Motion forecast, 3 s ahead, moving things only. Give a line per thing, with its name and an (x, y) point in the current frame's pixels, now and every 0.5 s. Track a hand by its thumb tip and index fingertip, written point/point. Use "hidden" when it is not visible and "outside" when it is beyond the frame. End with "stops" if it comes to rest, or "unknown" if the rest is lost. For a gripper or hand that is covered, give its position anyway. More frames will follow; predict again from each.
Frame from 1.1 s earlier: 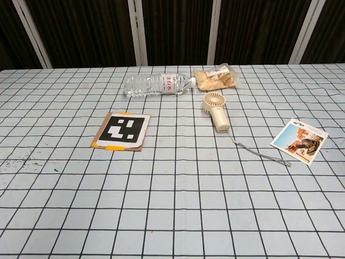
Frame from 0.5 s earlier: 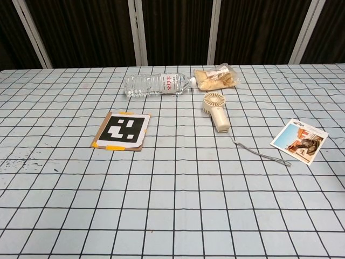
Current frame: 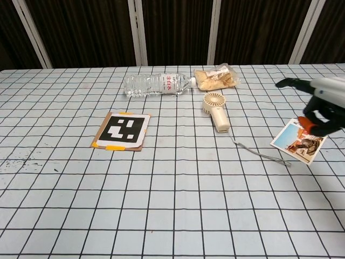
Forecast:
right robot hand: (299, 118)/(276, 85) (242, 123)/(223, 106) (236, 125)/(219, 109) (234, 124)/(218, 107) (234, 127)/(218, 108) (231, 122)/(214, 104) (260, 100)/(244, 82)

